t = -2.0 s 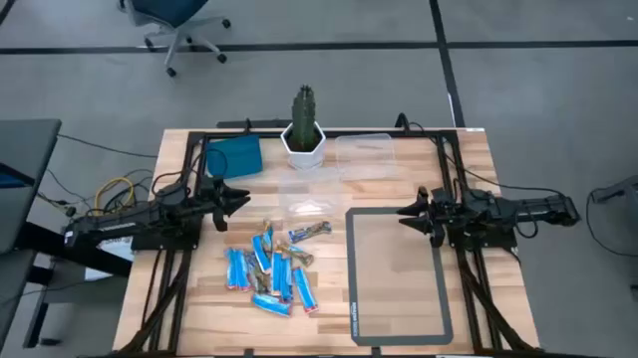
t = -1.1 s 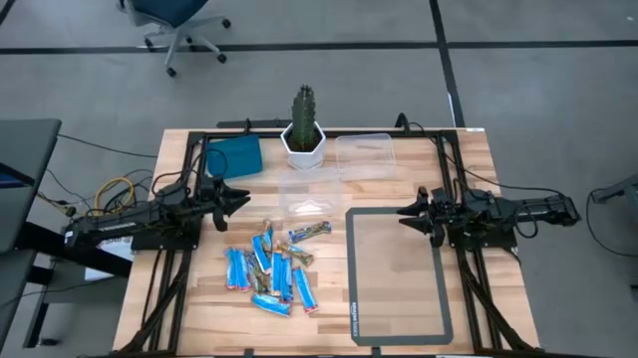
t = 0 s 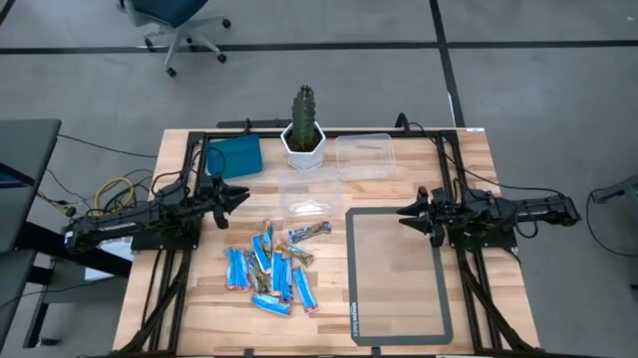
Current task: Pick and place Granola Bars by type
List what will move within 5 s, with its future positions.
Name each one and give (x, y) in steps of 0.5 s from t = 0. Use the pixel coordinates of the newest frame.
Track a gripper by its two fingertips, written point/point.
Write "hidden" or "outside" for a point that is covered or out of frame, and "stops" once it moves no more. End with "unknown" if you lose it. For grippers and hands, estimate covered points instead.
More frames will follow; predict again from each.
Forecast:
robot's left gripper: (249, 190)/(250, 195) (248, 188)/(248, 191) (249, 192)/(248, 195) (245, 204)/(245, 208) (263, 227)/(263, 233) (263, 251)/(262, 257) (243, 258)/(246, 262) (222, 263)/(228, 265) (227, 266)/(236, 269) (226, 264)/(236, 267) (231, 267)/(235, 268)

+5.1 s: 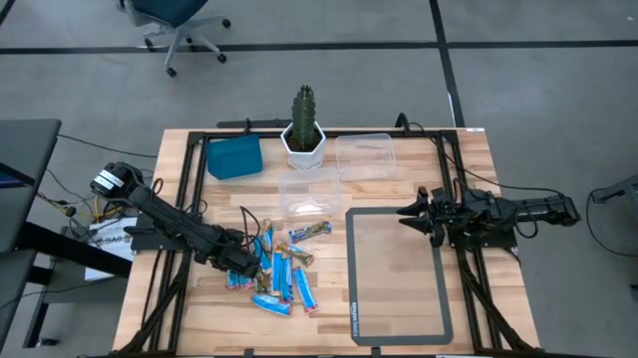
blue wrapped granola bar: (232, 268) (236, 263) (245, 224) (236, 182) (235, 160) (237, 149) (243, 148) (247, 150) stops
robot's left gripper: (232, 268)/(235, 268) (238, 263)/(240, 264) (252, 225)/(253, 225) (239, 176)/(240, 176) (241, 161)/(243, 161) (240, 146)/(241, 146) (246, 144)/(247, 145) (246, 146)/(247, 146) (244, 145)/(250, 146) (247, 158)/(252, 160) (244, 208)/(249, 210)

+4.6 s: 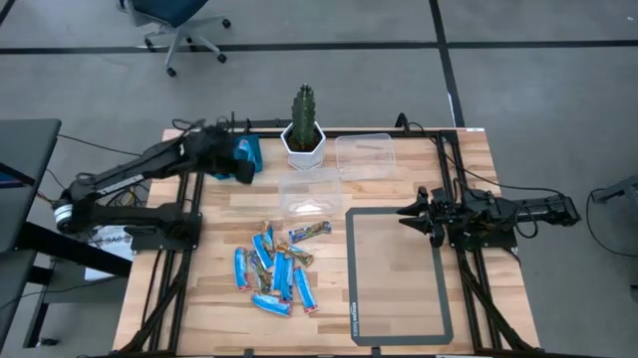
blue wrapped granola bar: (240, 268) (240, 268) (240, 268) (240, 268) (240, 268) (240, 268) (240, 268) (240, 268) (240, 259) (237, 232) (225, 178)
robot's left gripper: (249, 168)/(254, 170) (241, 216)/(246, 218) (234, 246)/(240, 247) (227, 257)/(236, 258) (230, 262)/(244, 265) (234, 266)/(246, 268) (235, 270)/(247, 272) (240, 270)/(244, 271) (243, 264)/(247, 265) (245, 224)/(249, 224) (225, 170)/(228, 170)

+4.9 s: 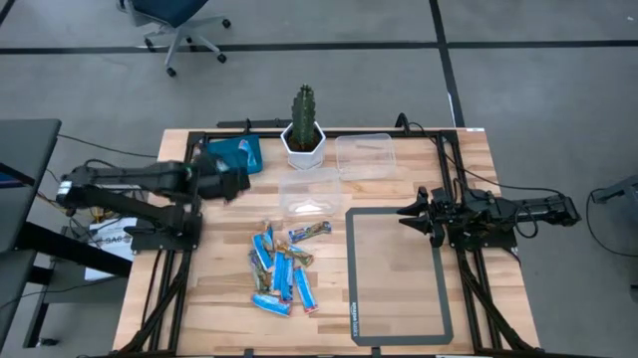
blue wrapped granola bar: (224, 180) (226, 168) (228, 156) (229, 150) (229, 154) (228, 159) stops
robot's left gripper: (230, 178)/(233, 177) (225, 149)/(229, 149) (227, 147)/(231, 148) (230, 148)/(233, 149) (229, 146)/(236, 147) (235, 149)/(244, 150) (254, 189)/(261, 192) (259, 248)/(263, 255) (246, 293)/(243, 304) (258, 295)/(253, 307) (270, 295)/(264, 308)

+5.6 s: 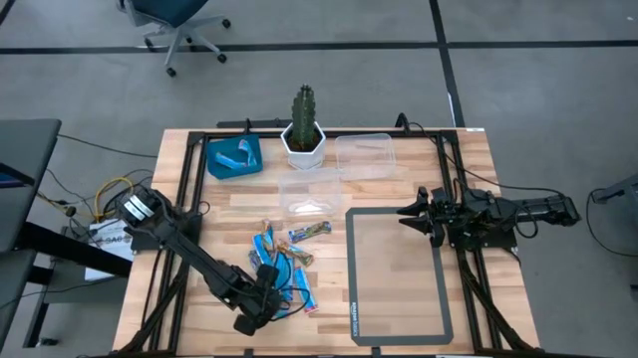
blue wrapped granola bar: (271, 304) (272, 305) (270, 306) (262, 272) (250, 207) (239, 151) (236, 152) (234, 154) (232, 158) stops
robot's left gripper: (272, 298)/(267, 310) (272, 301)/(268, 310) (271, 306)/(270, 309) (271, 288)/(271, 291) (274, 195)/(276, 197) (235, 150)/(238, 151) (227, 148)/(230, 148) (230, 153)/(234, 153) (230, 153)/(238, 154) (254, 173)/(259, 178) (255, 233)/(251, 242)

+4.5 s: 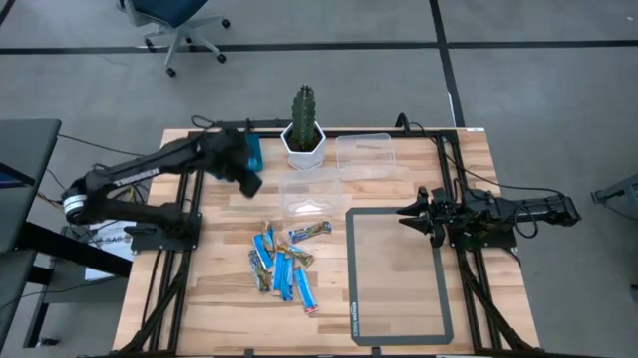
blue wrapped granola bar: (304, 289) (304, 289) (304, 289) (304, 289) (304, 289) (304, 289) (304, 289) (304, 289) (304, 289) (308, 284) (328, 254)
robot's left gripper: (256, 177)/(260, 182) (254, 236)/(250, 245) (241, 258)/(234, 266) (262, 267)/(255, 273) (298, 277)/(291, 282) (309, 287)/(300, 292) (311, 292)/(299, 298) (312, 292)/(301, 297) (306, 295)/(302, 296) (312, 286)/(309, 289) (334, 259)/(332, 263)

